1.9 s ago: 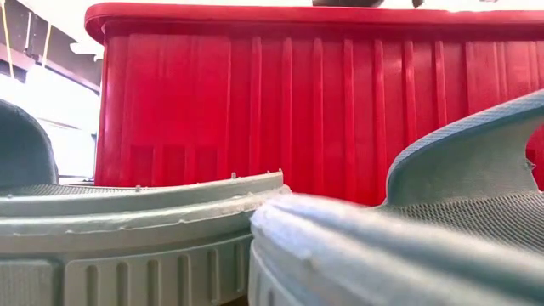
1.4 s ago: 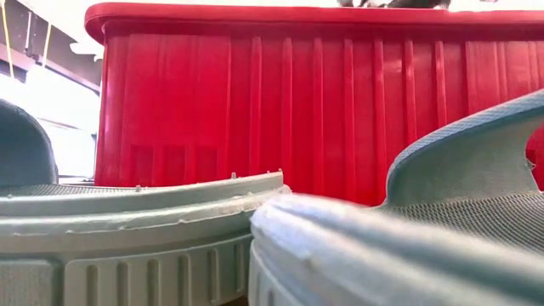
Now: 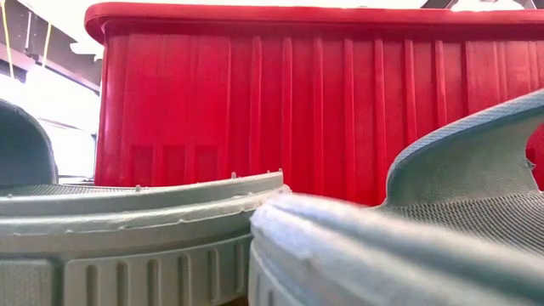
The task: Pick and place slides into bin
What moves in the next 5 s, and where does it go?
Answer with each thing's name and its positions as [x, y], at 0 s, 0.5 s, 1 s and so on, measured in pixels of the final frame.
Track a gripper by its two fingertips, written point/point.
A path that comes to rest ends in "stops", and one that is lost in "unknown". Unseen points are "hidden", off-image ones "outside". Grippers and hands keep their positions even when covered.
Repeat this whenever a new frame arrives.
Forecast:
right gripper: [408, 110]/[468, 110] [398, 108]/[457, 108] [388, 101]/[448, 101] [362, 73]/[425, 73] [329, 44]/[410, 44] [330, 16]/[409, 14] outside outside outside outside outside

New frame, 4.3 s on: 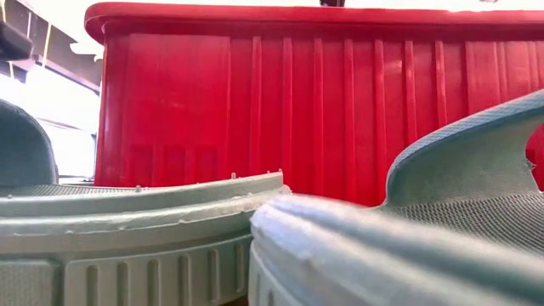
grey-green slide sandal: [115, 228] [115, 228] [115, 228] [115, 228] [115, 228] [116, 228] [125, 227] [139, 226] [153, 225] [157, 242] [157, 242]
grey-green slide sandal: [429, 223] [429, 223] [429, 223] [429, 223] [429, 223] [430, 223] [440, 225] [456, 230] [472, 235] [478, 235] [478, 235]

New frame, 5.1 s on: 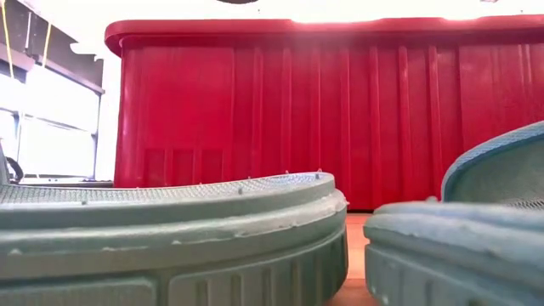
left gripper: outside outside [234, 85]/[272, 85] [234, 106]/[280, 106] [230, 101]/[290, 101] [233, 86]/[292, 86] outside outside outside outside outside

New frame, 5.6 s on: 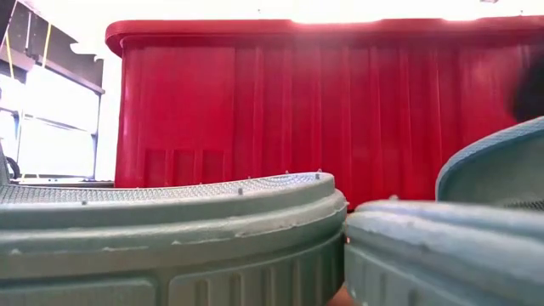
right gripper: outside outside [331, 50]/[354, 50] [347, 85]/[377, 85] [357, 105]/[394, 105] [354, 115]/[405, 115] [343, 109]/[403, 109] [317, 83]/[376, 83] outside outside outside

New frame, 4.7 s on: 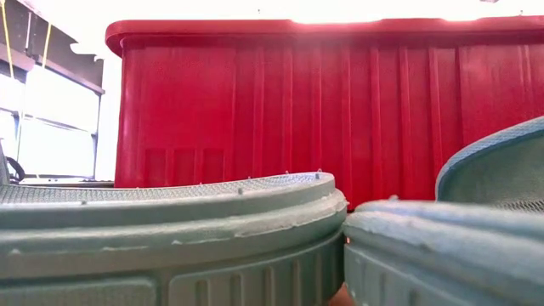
grey-green slide sandal: [157, 242] [157, 242] [157, 242] [157, 242] [142, 236] [137, 240] stops
grey-green slide sandal: [468, 232] [468, 232] [468, 232] [468, 232] [449, 199] hidden hidden [378, 2] [429, 8] [497, 16] hidden
right gripper: outside outside outside outside outside outside outside outside outside [476, 43]/[502, 43] [460, 70]/[490, 70]

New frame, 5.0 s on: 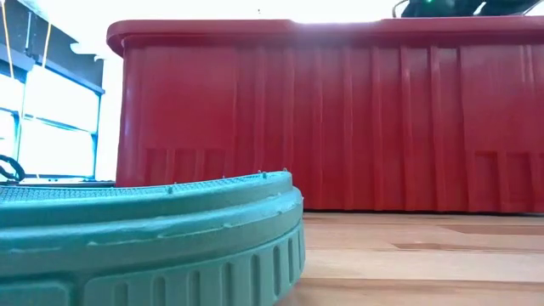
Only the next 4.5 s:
red plastic bin: [337, 116] [351, 116] stops
grey-green slide sandal: [138, 242] [138, 242] [138, 242] [138, 242] [138, 242] [138, 242] [149, 240] [151, 240] [176, 233] [213, 209]
right gripper: [459, 72]/[489, 72] [450, 85]/[514, 85] [382, 25]/[497, 38] outside outside outside outside outside outside outside

